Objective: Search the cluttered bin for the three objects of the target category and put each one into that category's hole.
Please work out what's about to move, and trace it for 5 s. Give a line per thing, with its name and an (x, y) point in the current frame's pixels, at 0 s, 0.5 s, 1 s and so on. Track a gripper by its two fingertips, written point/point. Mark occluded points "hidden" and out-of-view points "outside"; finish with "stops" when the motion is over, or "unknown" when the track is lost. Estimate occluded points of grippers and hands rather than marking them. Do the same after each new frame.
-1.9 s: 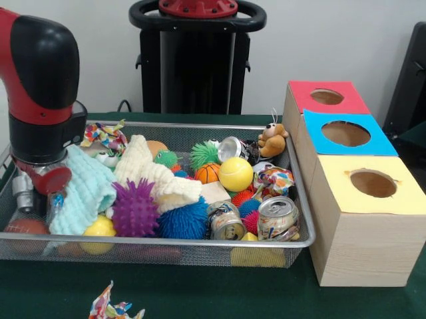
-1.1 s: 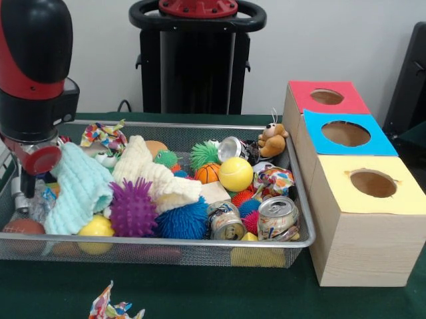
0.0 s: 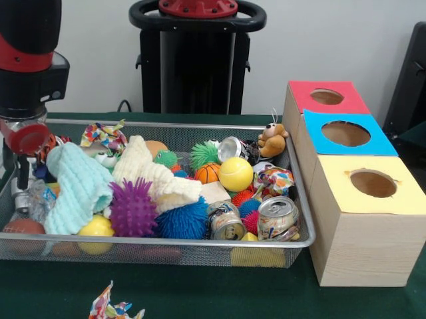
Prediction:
gripper: (15, 180)/(5, 168) (19, 180)/(7, 164) (35, 182)/(26, 167) (68, 187)/(59, 172) (80, 194)/(72, 178) (70, 194)/(62, 177) (35, 181)/(30, 164) (20, 165)/(15, 148) (14, 160)/(9, 144) stops

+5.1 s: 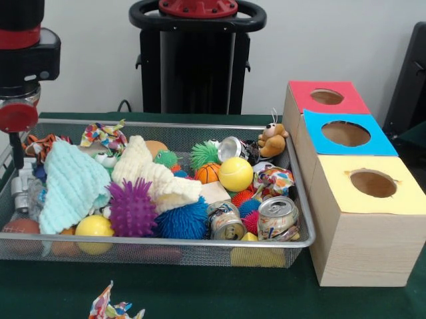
crushed clear plastic bottle: (38, 200) (38, 200) (38, 200) (38, 200) (38, 200) (38, 200) (32, 201) (26, 201) stops
gripper: (15, 161)/(10, 144) (15, 161)/(10, 144) (16, 160)/(11, 144) (18, 160)/(13, 144) (22, 164)/(17, 147) (44, 177)/(38, 161) (47, 185)/(41, 169) (28, 185)/(23, 168) (8, 175)/(5, 158) outside outside

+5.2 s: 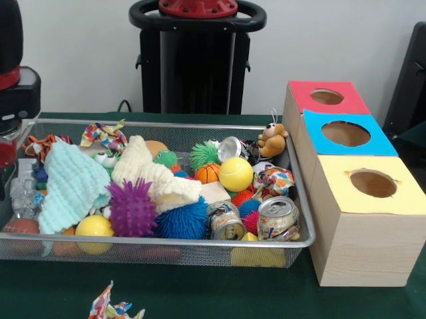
crushed clear plastic bottle: (26, 200) (26, 200) (26, 200) (26, 200) (26, 200) (24, 201) (18, 204) stops
gripper: outside outside outside (12, 203)/(11, 185) (31, 203)/(28, 185) (37, 202)/(34, 185) (42, 204)/(40, 186) (42, 203)/(40, 186) (41, 200)/(40, 183) (43, 194)/(42, 177) (42, 193)/(41, 176)

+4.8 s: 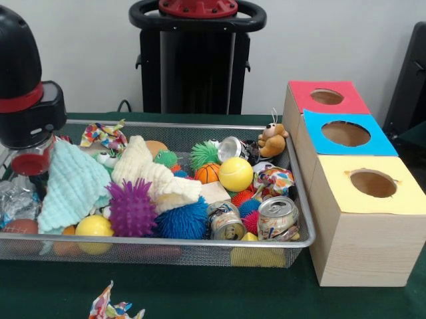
gripper: (43, 192)/(41, 175) (34, 207)/(32, 189) (31, 212)/(30, 194) (31, 214)/(29, 196) (30, 214)/(28, 196) (29, 212)/(25, 194) (4, 208)/outside outside outside outside outside

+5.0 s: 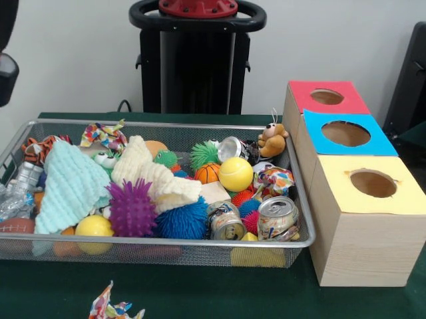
gripper: outside outside outside outside outside outside outside (3, 200)/(2, 182) (15, 196)/(14, 179) (17, 197)/(15, 180) (28, 204)/(26, 187)

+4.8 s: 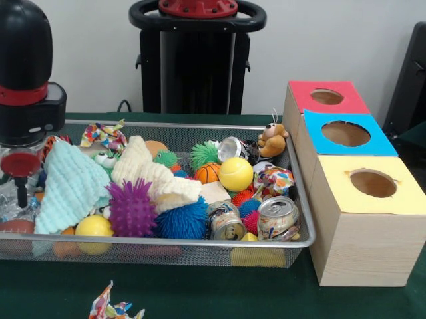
gripper: (22, 200)/(20, 183) (30, 207)/(28, 190) (28, 206)/(27, 194) (27, 205)/(26, 198) (24, 204)/(24, 197) (30, 203)/(29, 200) (37, 200)/(37, 200) (31, 180)/(31, 180) (9, 167)/(8, 163) outside outside

